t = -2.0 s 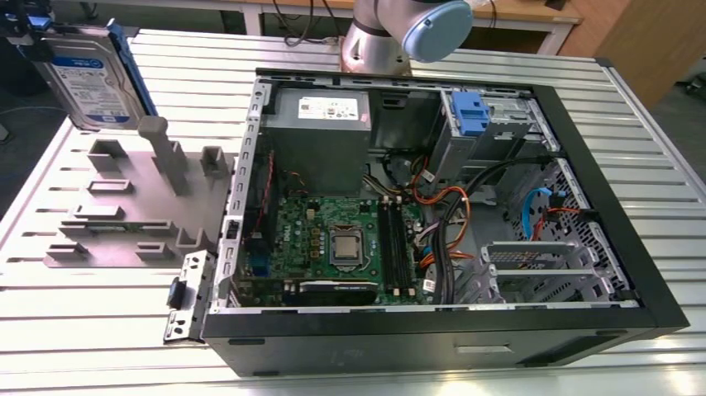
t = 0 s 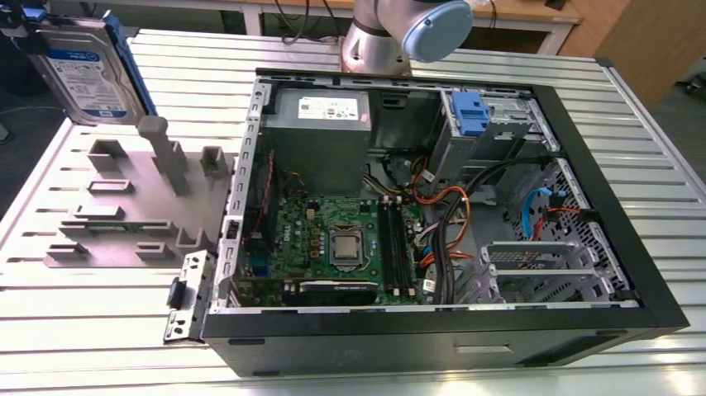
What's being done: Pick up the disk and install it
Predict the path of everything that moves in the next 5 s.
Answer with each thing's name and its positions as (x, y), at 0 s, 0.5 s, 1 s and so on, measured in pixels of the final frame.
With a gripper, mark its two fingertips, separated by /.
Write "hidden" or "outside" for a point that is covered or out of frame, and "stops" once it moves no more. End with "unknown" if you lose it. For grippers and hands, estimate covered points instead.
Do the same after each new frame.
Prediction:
hard disk in blue caddy: (88, 72) (87, 70) (86, 69) (86, 67) (85, 66) (84, 65) (84, 64) (83, 63) stops
gripper: (52, 39)/(40, 52) (51, 37)/(40, 50) (50, 36)/(39, 49) (49, 34)/(37, 47) (48, 32)/(36, 44) (47, 30)/(34, 43) (46, 29)/(34, 41) (45, 28)/(33, 40) (44, 26)/(32, 39) stops

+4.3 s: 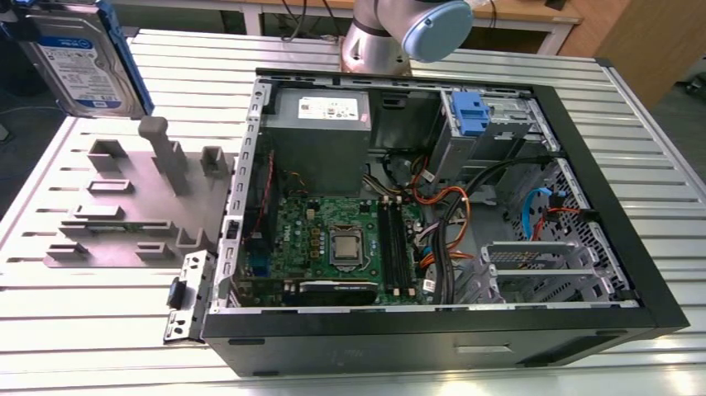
hard disk in blue caddy: (82, 61) (81, 59) (81, 58) (81, 58) (79, 56) (78, 54) (76, 51) stops
gripper: (44, 25)/(31, 38) (43, 24)/(30, 36) (42, 23)/(30, 35) (42, 23)/(30, 35) (42, 22)/(30, 35) (39, 17)/(26, 30) (37, 14)/(24, 26) stops

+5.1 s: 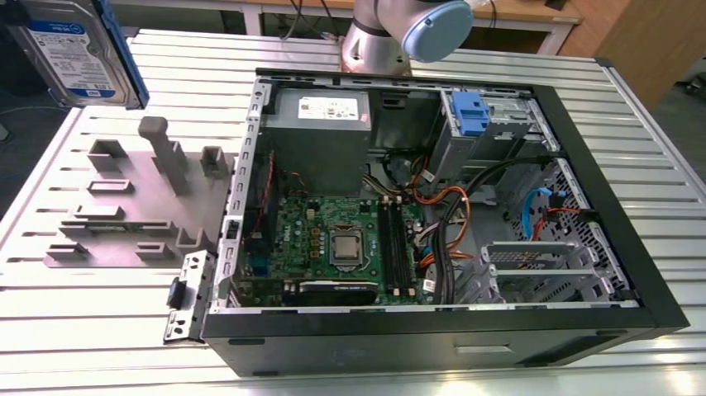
hard disk in blue caddy: (74, 47) (73, 45) (72, 43) (70, 40) (69, 37) (67, 35) (66, 33) (65, 32) (65, 32) (64, 29) (61, 25)
gripper: (35, 10)/(21, 23) (33, 8)/(20, 20) (32, 5)/(18, 18) (31, 4)/(17, 16) outside/(14, 11) outside/(12, 8) outside/(11, 6) outside/(10, 5) outside/(9, 4) outside/(8, 2) outside

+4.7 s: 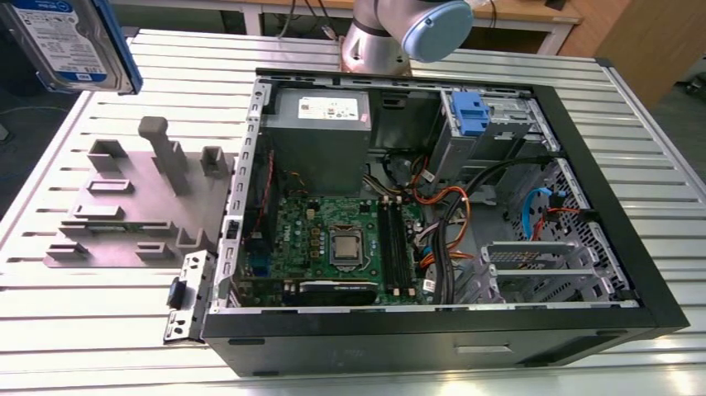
hard disk in blue caddy: (63, 27) (60, 23) (57, 19) (54, 14) (51, 9) (48, 4) stops

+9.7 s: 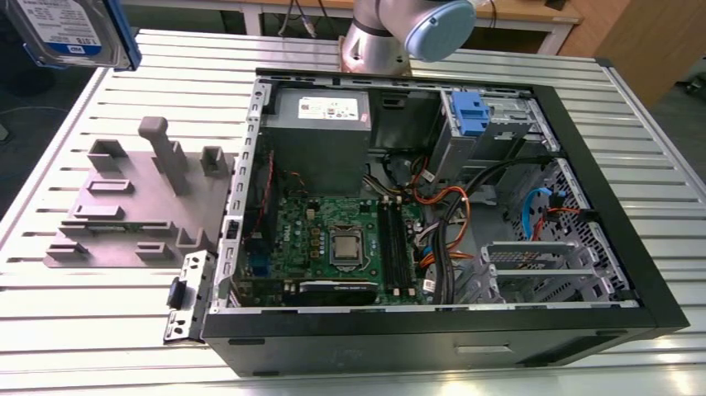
hard disk in blue caddy: (56, 1) (58, 1) (59, 1) (61, 1) (62, 1) (64, 1) (66, 1) (69, 1) (72, 1) (75, 2) (78, 2)

